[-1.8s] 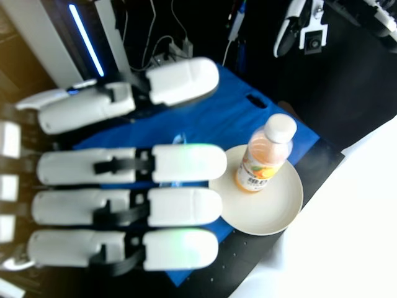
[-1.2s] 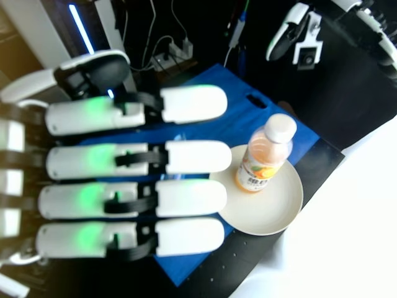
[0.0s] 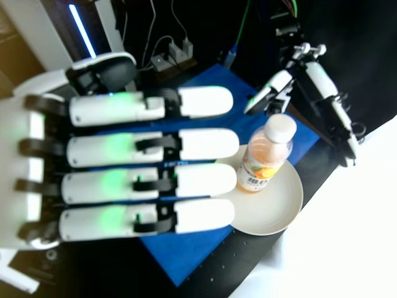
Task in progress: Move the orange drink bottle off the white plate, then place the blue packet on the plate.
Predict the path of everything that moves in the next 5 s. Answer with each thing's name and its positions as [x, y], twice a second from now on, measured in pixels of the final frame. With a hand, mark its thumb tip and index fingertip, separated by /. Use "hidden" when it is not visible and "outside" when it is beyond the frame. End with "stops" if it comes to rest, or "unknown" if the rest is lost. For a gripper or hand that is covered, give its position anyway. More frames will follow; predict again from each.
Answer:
orange drink bottle: [265, 154] [265, 154] [265, 154] [266, 151] [278, 128] [272, 91] [251, 78] [236, 88] [227, 93] stops
left robot hand: [134, 65]/[232, 101] [136, 63]/[233, 105] [138, 60]/[235, 107] [142, 58]/[238, 105] [146, 57]/[239, 106] [148, 56]/[240, 105] [151, 58]/[242, 104] [156, 63]/[240, 104] [158, 65]/[240, 104] [159, 66]/[241, 103] [160, 66]/[243, 102]
right robot hand: [246, 112]/[355, 161] [234, 122]/[335, 178] [229, 132]/[314, 191] [233, 139]/[286, 189] [239, 125]/[269, 165] [232, 91]/[264, 124] [216, 76]/[245, 106] [208, 83]/[237, 112] [202, 84]/[230, 113] [200, 84]/[229, 113] [202, 87]/[231, 114]

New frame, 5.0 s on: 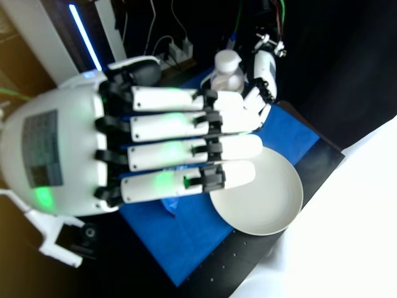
blue packet: [175, 174] [175, 174] [175, 174] [175, 174] [175, 174] [175, 174] [173, 176] [187, 167] [223, 154] [246, 168] [250, 178]
left robot hand: [160, 66]/[243, 102] [161, 66]/[244, 100] [161, 89]/[244, 95] [153, 130]/[223, 152] [157, 142]/[214, 156] [161, 154]/[206, 161] [161, 163]/[197, 164] [175, 150]/[208, 149] [213, 135]/[246, 130] [237, 151]/[273, 145] [242, 163]/[277, 159]
right robot hand: [202, 87]/[231, 114] [203, 77]/[255, 122] [223, 61]/[301, 114] [233, 57]/[317, 108] [232, 57]/[316, 109] [231, 57]/[315, 109] [230, 57]/[314, 110] [232, 58]/[314, 111] [233, 58]/[314, 110] [232, 57]/[313, 110] [229, 55]/[313, 108]

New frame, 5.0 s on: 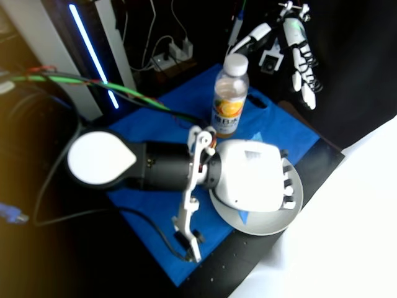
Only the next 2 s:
left robot hand: [242, 163]/[277, 159] [239, 163]/[279, 160] [233, 162]/[291, 160] [217, 146]/[309, 142] [200, 127]/[308, 118]
right robot hand: [229, 55]/[313, 108] [228, 55]/[310, 109] [227, 55]/[309, 109] [231, 50]/[314, 100] [236, 42]/[321, 87]

